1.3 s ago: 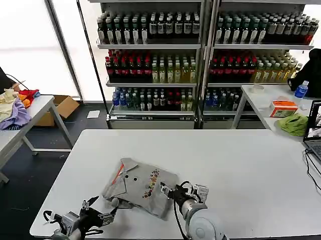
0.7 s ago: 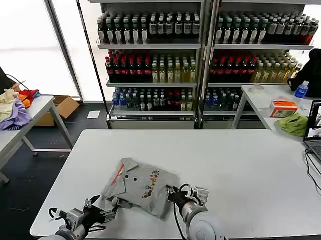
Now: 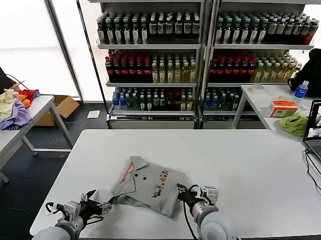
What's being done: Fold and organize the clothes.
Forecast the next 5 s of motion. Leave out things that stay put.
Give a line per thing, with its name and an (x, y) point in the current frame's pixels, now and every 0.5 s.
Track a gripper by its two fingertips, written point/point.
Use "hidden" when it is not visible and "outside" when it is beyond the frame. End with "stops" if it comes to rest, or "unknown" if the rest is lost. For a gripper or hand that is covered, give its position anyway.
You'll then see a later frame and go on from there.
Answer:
folded gray polo shirt: (150, 186) (159, 185) (156, 185) (154, 185) (153, 186) (153, 186) (153, 186) (157, 182) (158, 182) (159, 182) (166, 181)
robot's left gripper: (98, 191)/(115, 197) (96, 187)/(113, 191) (103, 188)/(121, 192) (114, 195)/(131, 201) (119, 199)/(135, 207) (118, 195)/(134, 202) (117, 190)/(133, 196) (110, 181)/(126, 185) (102, 173)/(119, 176) (101, 173)/(117, 174) (116, 184)/(131, 187)
robot's right gripper: (178, 183)/(178, 183) (189, 177)/(189, 177) (184, 178)/(184, 178) (178, 180)/(178, 180) (178, 181)/(178, 181) (179, 182)/(179, 182) (180, 182)/(180, 182) (184, 181)/(184, 181) (186, 183)/(186, 183) (188, 182)/(188, 182) (186, 181)/(186, 181)

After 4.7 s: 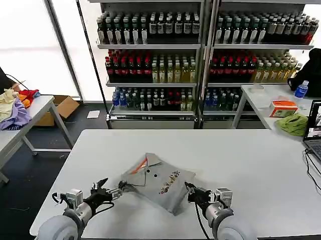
folded gray polo shirt: (160, 182) (170, 179) (180, 176) (190, 173) stops
robot's left gripper: (107, 176)/(123, 179) (115, 182)/(131, 186) (90, 165)/(108, 167) (85, 158)/(103, 160) (87, 159)/(105, 160) (88, 164)/(106, 165) (86, 166)/(105, 166) (86, 170)/(104, 169) (84, 171)/(103, 170) (81, 164)/(100, 163) (81, 161)/(100, 159)
robot's right gripper: (187, 181)/(187, 181) (187, 180)/(187, 180) (203, 168)/(203, 168) (210, 160)/(227, 158) (208, 153)/(225, 150) (197, 152)/(215, 150) (196, 151)/(214, 147) (188, 168)/(204, 163) (187, 173)/(202, 169) (212, 155)/(230, 153) (253, 154)/(275, 155)

